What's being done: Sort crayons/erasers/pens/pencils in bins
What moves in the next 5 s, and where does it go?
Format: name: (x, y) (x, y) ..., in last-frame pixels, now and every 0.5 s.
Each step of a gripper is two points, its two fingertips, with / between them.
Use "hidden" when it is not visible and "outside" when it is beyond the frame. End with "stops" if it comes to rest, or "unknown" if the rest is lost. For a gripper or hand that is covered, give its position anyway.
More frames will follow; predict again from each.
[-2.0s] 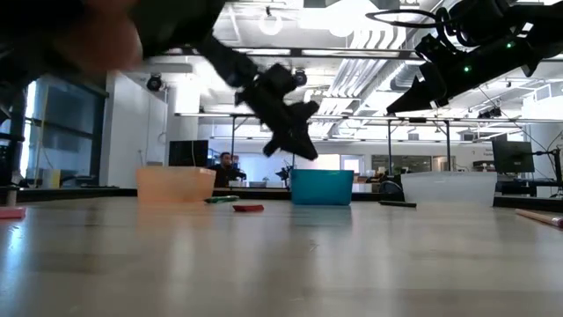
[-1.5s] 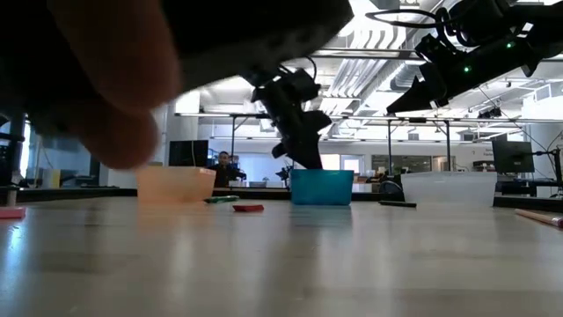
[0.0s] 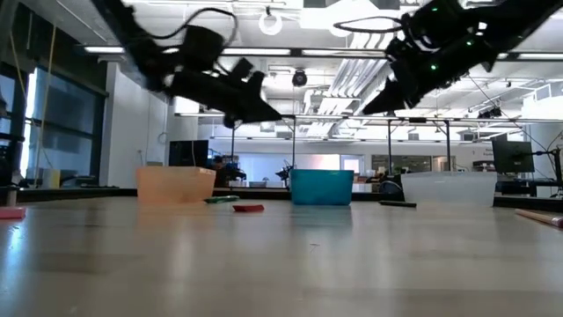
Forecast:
thin grey pen: hidden hidden hidden hidden hidden hidden (312, 151) (347, 143) (392, 132) hidden hidden
robot's left gripper: (281, 119)/(281, 119) (230, 114)/(230, 114) (205, 119)/(205, 119) (204, 119)/(204, 119) (204, 122)/(204, 122) (204, 123)/(204, 123) (205, 122)/(205, 122) (204, 125)/(204, 125) (199, 133)/(199, 133) (204, 129)/(204, 129) (204, 124)/(204, 124)
robot's right gripper: (364, 112)/(364, 112) (326, 119)/(326, 119) (322, 166)/(321, 166) (328, 194)/(322, 193) (329, 196)/(325, 196) (329, 197)/(327, 196) (330, 180)/(329, 180) (340, 144)/(341, 146) (427, 134)/(429, 135) outside outside

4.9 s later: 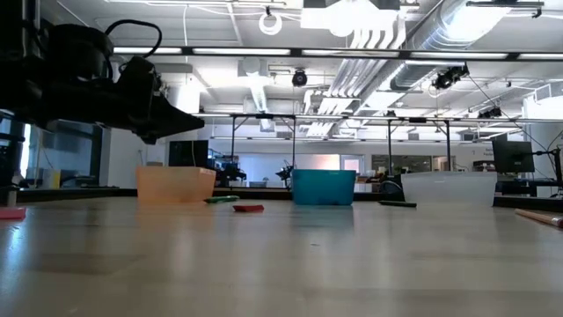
black crayon: (398, 204) (398, 204) (398, 204) (398, 204) (398, 204) (398, 204) (398, 204) (398, 204) (398, 204) (411, 187) (363, 141)
robot's left gripper: (204, 125)/(204, 125) (204, 123)/(204, 123) (204, 122)/(204, 122) (207, 118)/(207, 118) (207, 118)/(207, 118) (220, 105)/(220, 105) (222, 108)/(222, 108) (222, 113)/(222, 113) (222, 110)/(222, 110) (222, 110)/(222, 110) (228, 107)/(228, 107)
robot's right gripper: outside outside outside outside (433, 117)/(433, 117) (395, 159)/(397, 160) (391, 185)/(400, 186) (402, 208)/(411, 207) (409, 209)/(412, 209) (425, 194)/(427, 194) (369, 158)/(369, 159)

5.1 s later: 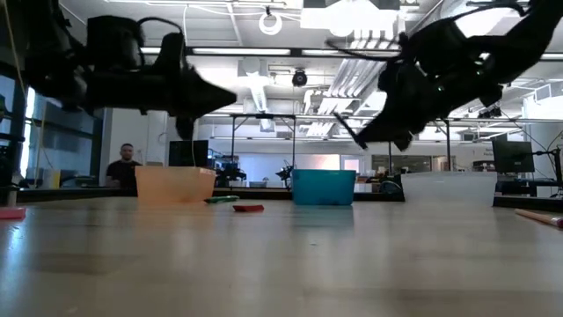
black crayon: (350, 130) (339, 70) (338, 48) (338, 44) (339, 40) (328, 37) (273, 51) (202, 114) hidden hidden hidden
robot's left gripper: (236, 99)/(236, 99) (285, 53)/(285, 41) (327, 43)/(331, 22) (338, 30)/(341, 17) (341, 21)/(341, 20) (337, 18)/(337, 17) (279, 39)/(279, 39) (209, 122)/(210, 122) (192, 176)/(193, 176) (189, 169)/(193, 170) (221, 121)/(223, 121)
robot's right gripper: (357, 141)/(357, 142) (342, 82)/(341, 83) (340, 60)/(339, 61) (340, 55)/(340, 56) (341, 53)/(339, 58) (340, 54)/(335, 67) (342, 73)/(336, 82) (339, 80)/(338, 80) (339, 83)/(339, 83) (339, 85)/(339, 85) (340, 92)/(339, 92)

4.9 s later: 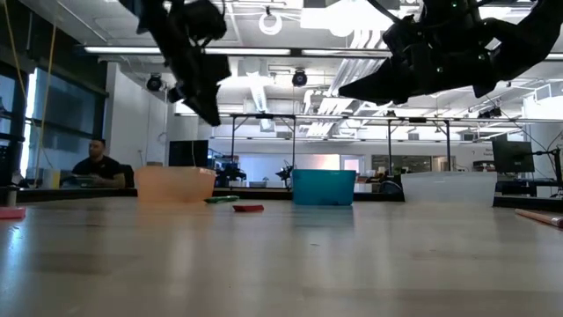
red eraser: (248, 208) (248, 208) (248, 208) (248, 208) (254, 209) (260, 195) (264, 178) (281, 153) (304, 112) (321, 90) (326, 90)
robot's left gripper: (213, 126)/(216, 126) (245, 128)/(245, 128) (238, 165)/(242, 163) (238, 204)/(253, 204) (242, 215)/(248, 216) (244, 202)/(246, 203) (259, 173)/(261, 173) (276, 149)/(279, 149) (299, 108)/(301, 108) (314, 87)/(316, 87) (322, 78)/(323, 78)
robot's right gripper: (340, 92)/(339, 92) (340, 99)/(340, 99) (340, 96)/(340, 96) (340, 97)/(340, 97) (340, 98)/(340, 99) (341, 100)/(341, 100) (341, 101)/(341, 101) (343, 110)/(343, 110) (341, 103)/(342, 116) (341, 81)/(341, 104) (334, 80)/(333, 99)

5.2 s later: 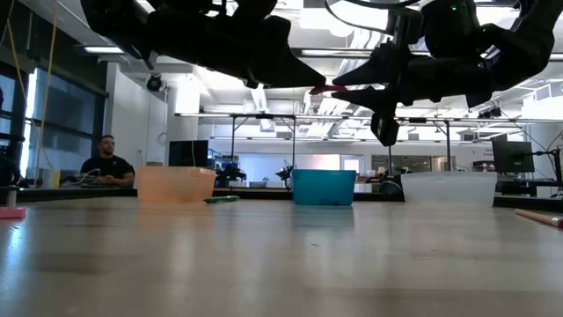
red eraser: (328, 90) (325, 93) (325, 100) (335, 124) (364, 145) (421, 163) hidden hidden hidden hidden hidden
robot's left gripper: (321, 79)/(323, 79) (320, 84)/(323, 83) (297, 73)/(303, 69) (267, 82)/(271, 80) (255, 92)/(255, 92) (258, 91)/(258, 91) stops
robot's right gripper: (333, 84)/(333, 94) (332, 90)/(332, 92) (330, 97)/(330, 98) (332, 128)/(333, 128) (364, 126)/(364, 126) (437, 156)/(438, 156) (446, 176)/(447, 175) (448, 184)/(453, 181) (431, 153)/(435, 152) (436, 149)/(437, 149) (502, 159)/(502, 159)

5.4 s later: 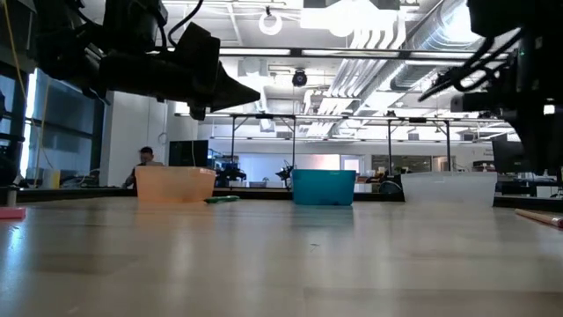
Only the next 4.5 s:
orange wooden pencil: (541, 217) (541, 217) (542, 216) (512, 169) (430, 132) (349, 121) (327, 134) (320, 153) (321, 162) (319, 172)
robot's right gripper: (542, 175)/(550, 175) (537, 221)/(561, 224) (554, 223)/(559, 223) (510, 173)/(512, 173) (423, 132)/(424, 133) (349, 120)/(350, 121) (322, 132)/(324, 132) (316, 154)/(318, 155) (319, 161)/(321, 161) (320, 172)/(322, 173)

